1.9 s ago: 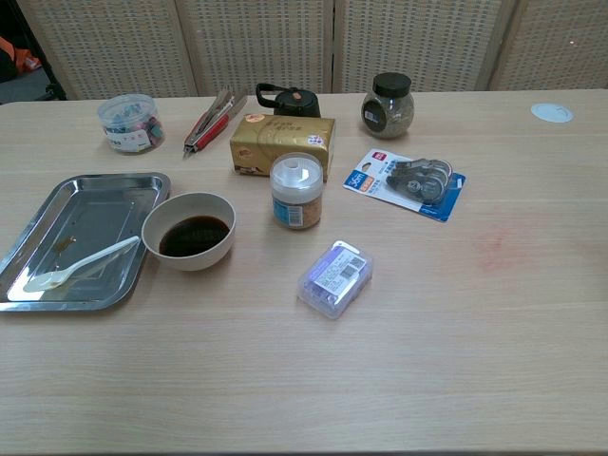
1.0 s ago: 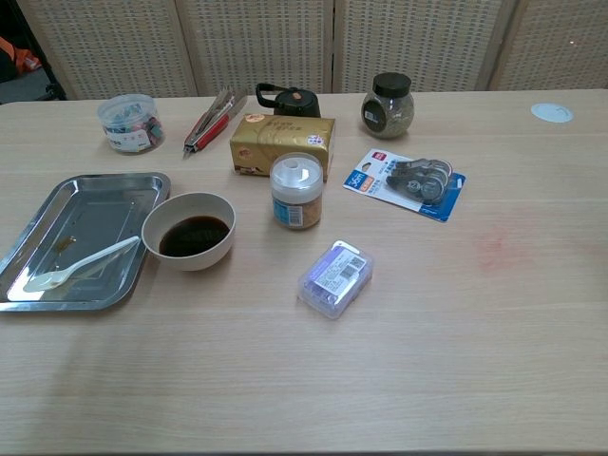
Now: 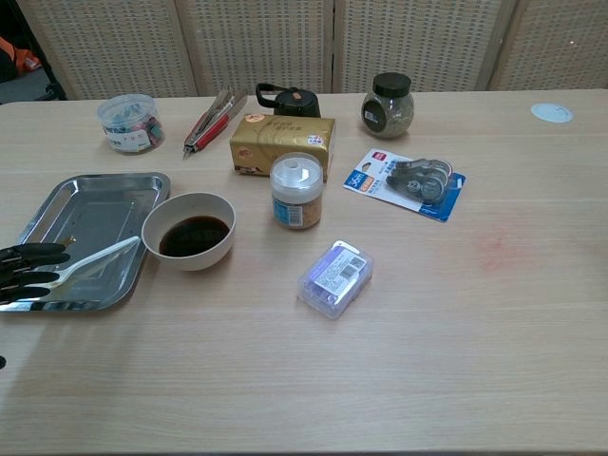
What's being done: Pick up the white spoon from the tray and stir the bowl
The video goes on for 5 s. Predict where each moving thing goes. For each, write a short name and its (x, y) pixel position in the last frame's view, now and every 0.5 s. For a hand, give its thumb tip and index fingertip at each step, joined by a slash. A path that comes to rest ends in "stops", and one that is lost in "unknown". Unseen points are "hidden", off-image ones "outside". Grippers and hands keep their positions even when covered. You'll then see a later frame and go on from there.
white plastic spoon: (76, 267) (76, 260) (76, 256) (76, 256) (76, 256) (76, 250) (78, 245) stops
five-fingered robot hand: (4, 362)/(65, 248) (2, 341)/(55, 235) (1, 323)/(49, 225) (0, 307)/(44, 214) (5, 322)/(57, 227) (7, 312)/(55, 222) (8, 277)/(44, 198) (7, 197)/(24, 169) (9, 194)/(18, 167) (51, 210)/(52, 184) (90, 222)/(90, 203)

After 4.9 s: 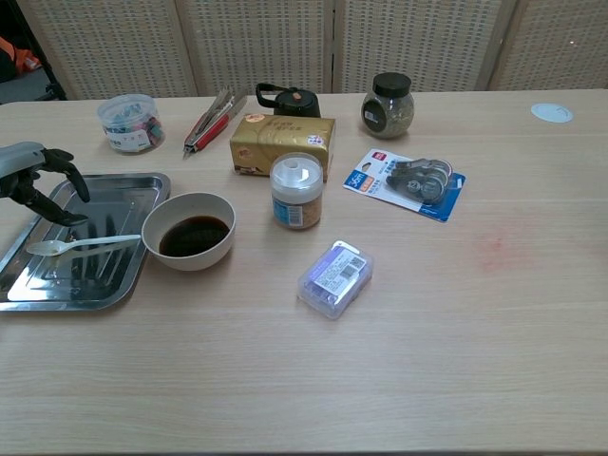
white plastic spoon: (78, 244) (78, 244) (78, 244) (78, 244) (78, 244) (79, 240) (78, 224) (88, 184) (143, 170) (182, 182) (207, 196)
five-fingered robot hand: (86, 219)/(86, 199) (102, 234)/(104, 217) (115, 241)/(119, 226) (121, 240)/(126, 226) (123, 242)/(129, 228) (124, 244)/(130, 229) (120, 228)/(124, 216) (120, 176)/(124, 166) (151, 143)/(155, 132) (186, 153)/(189, 142) (212, 169)/(214, 158)

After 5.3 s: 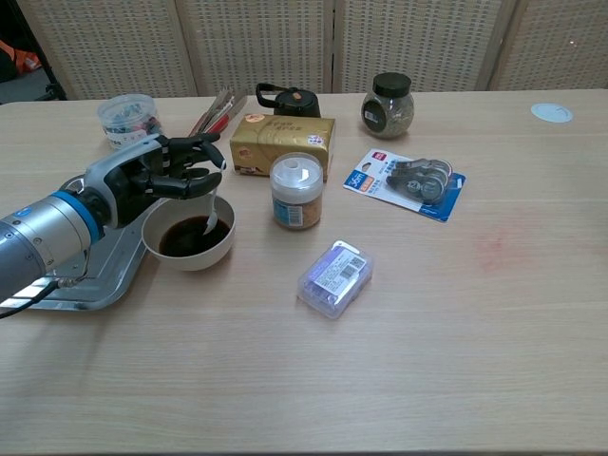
white plastic spoon: (214, 202) (225, 211) (221, 214) (209, 212) (224, 212) (223, 222) (210, 219) (222, 216) (203, 221) (199, 212) (211, 209)
five-fingered robot hand: (220, 176)/(222, 166) (236, 189)/(239, 178) (231, 193)/(235, 182) (216, 190)/(219, 179) (232, 192)/(235, 181) (230, 202)/(233, 191) (215, 196)/(218, 185) (226, 193)/(228, 183) (207, 199)/(210, 188) (201, 187)/(205, 176) (214, 194)/(218, 162)

